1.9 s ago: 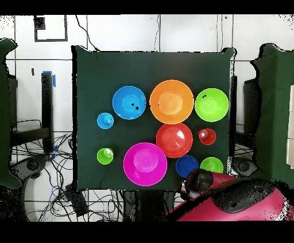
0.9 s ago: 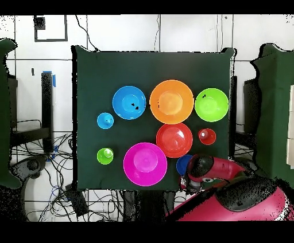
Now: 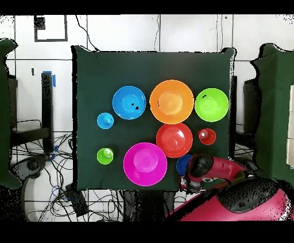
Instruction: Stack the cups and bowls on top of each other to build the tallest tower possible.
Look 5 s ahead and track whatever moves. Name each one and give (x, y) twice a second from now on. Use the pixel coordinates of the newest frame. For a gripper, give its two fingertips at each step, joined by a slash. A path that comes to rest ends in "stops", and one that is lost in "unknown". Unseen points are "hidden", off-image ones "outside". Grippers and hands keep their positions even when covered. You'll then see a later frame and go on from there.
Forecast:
small green bowl: hidden hidden (212, 168) (212, 168) (212, 168) (213, 168) (214, 168) (215, 168) (216, 168) stops
gripper: (181, 190)/(189, 192) (182, 189)/(190, 191) (183, 186)/(191, 188) (182, 180)/(190, 182) (182, 180)/(190, 182) (182, 179)/(190, 180) (186, 171)/(194, 172) (188, 167)/(196, 168) (192, 168)/(200, 169) stops

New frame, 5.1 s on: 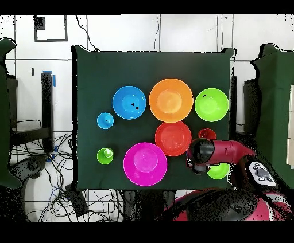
small green bowl: (218, 168) (219, 168) (218, 168) (219, 168) (219, 168) (217, 169) (216, 170) (216, 170) (210, 175) (208, 176) (208, 176)
gripper: (194, 167)/(202, 168) (195, 166)/(203, 167) (198, 162)/(207, 163) (200, 163)/(209, 164) (201, 165)/(210, 166) (196, 164)/(205, 165) (197, 164)/(205, 165) (197, 164)/(205, 165) (201, 164)/(201, 164) stops

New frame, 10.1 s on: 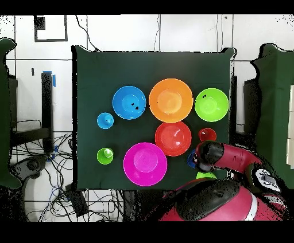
gripper: (200, 162)/(206, 165) (203, 163)/(206, 164) (203, 163)/(206, 164) (203, 163)/(203, 163) (203, 165)/(203, 165) (204, 164)/(204, 164) (205, 165)/(205, 165) (204, 165)/(204, 165) (195, 161)/(195, 161) (193, 164)/(193, 164) (192, 177)/(192, 177)

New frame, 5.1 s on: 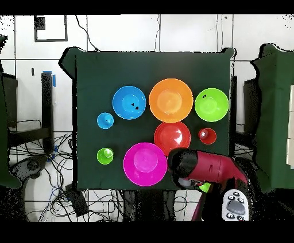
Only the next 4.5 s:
small dark blue bowl: hidden hidden hidden (178, 183) (176, 191) (176, 195) hidden hidden hidden (180, 183)
gripper: (192, 180)/(192, 180) (189, 187)/(189, 187) (186, 187)/(186, 187) (185, 191)/(185, 191) (184, 197)/(184, 197) (183, 204)/(183, 204) (188, 192)/(188, 192) (192, 185)/(192, 185) (188, 186)/(188, 186) (188, 186)/(188, 186)

